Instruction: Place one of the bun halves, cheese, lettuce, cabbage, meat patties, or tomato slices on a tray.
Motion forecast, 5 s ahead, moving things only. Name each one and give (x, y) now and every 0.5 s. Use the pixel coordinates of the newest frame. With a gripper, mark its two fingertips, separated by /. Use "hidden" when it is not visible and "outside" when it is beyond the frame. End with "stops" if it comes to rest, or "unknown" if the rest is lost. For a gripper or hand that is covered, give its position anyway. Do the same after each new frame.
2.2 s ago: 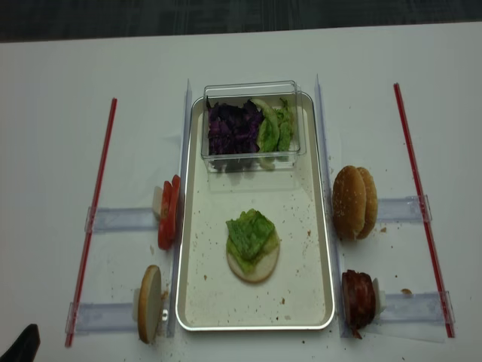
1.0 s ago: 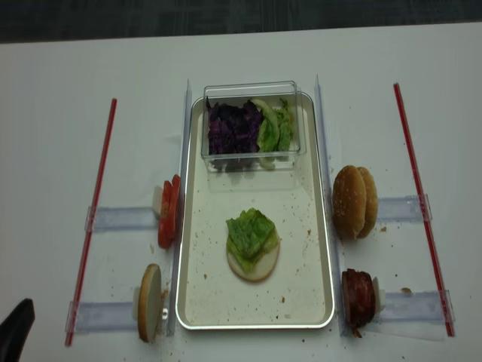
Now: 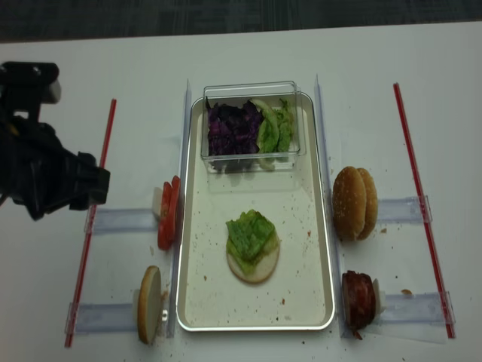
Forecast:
black robot gripper: (94, 198)/(99, 202) (95, 181)/(115, 185) (85, 181)/(121, 183) (119, 189)/(155, 194) (149, 208)/(185, 214) (159, 204)/(194, 211) (165, 198)/(200, 207) (166, 203)/(198, 211) (166, 207)/(197, 215) (169, 194)/(200, 202) (170, 200)/(201, 207)

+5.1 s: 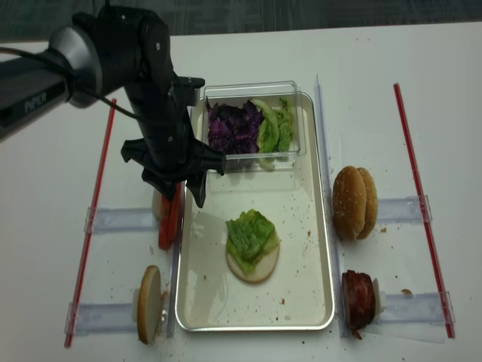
red tomato slice: (175, 209) (176, 208) (174, 209) (172, 209) (171, 208) (170, 206) (169, 192) (173, 170) (187, 166) (217, 164) (245, 166)
black robot gripper: (170, 201)/(201, 208) (171, 204)/(200, 210) (169, 208)/(190, 213) (169, 208)/(179, 210) (169, 207)/(176, 208) (169, 203)/(174, 205) (167, 190)/(172, 192) (170, 168)/(176, 171) (184, 165)/(189, 168) (213, 166)/(218, 168) (241, 169)/(246, 169)

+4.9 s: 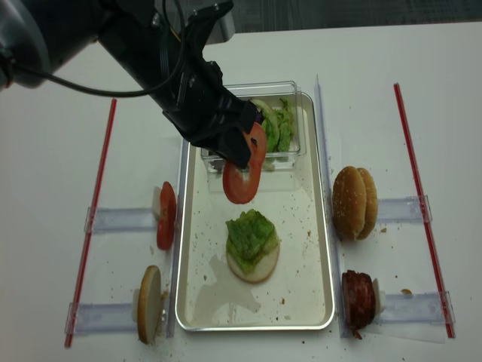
red tomato slice: (245, 163) (251, 187) (264, 208) (262, 212) (251, 217) (248, 225) (250, 233) (254, 244) (256, 246) stops
black robot gripper: (241, 166)/(246, 166) (247, 190)/(252, 190) (259, 211)/(264, 210) (257, 214)/(262, 212) (247, 218)/(252, 215) (244, 226)/(248, 224) (246, 235)/(251, 232) (250, 246)/(255, 243) stops

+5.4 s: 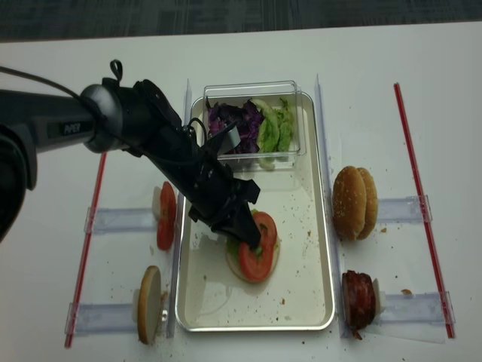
black robot gripper: (252, 248)/(258, 245) (249, 250)/(258, 245) (249, 250)/(263, 245) (243, 233)/(257, 230) (231, 208)/(246, 209) (207, 182)/(225, 189) (178, 167)/(213, 186) (168, 164)/(210, 186) (130, 156)/(175, 174) (92, 147)/(139, 161) (62, 141)/(114, 153)

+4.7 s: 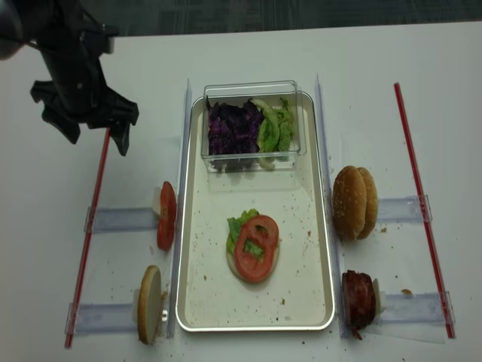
black robot gripper: (75, 143)/(123, 155) (53, 140)/(107, 152) (31, 137)/(90, 149) (17, 194)/(73, 200) (5, 271)/(56, 268) (3, 324)/(51, 310) (9, 356)/(55, 328) (23, 348)/(53, 329) (40, 329)/(47, 329) stops

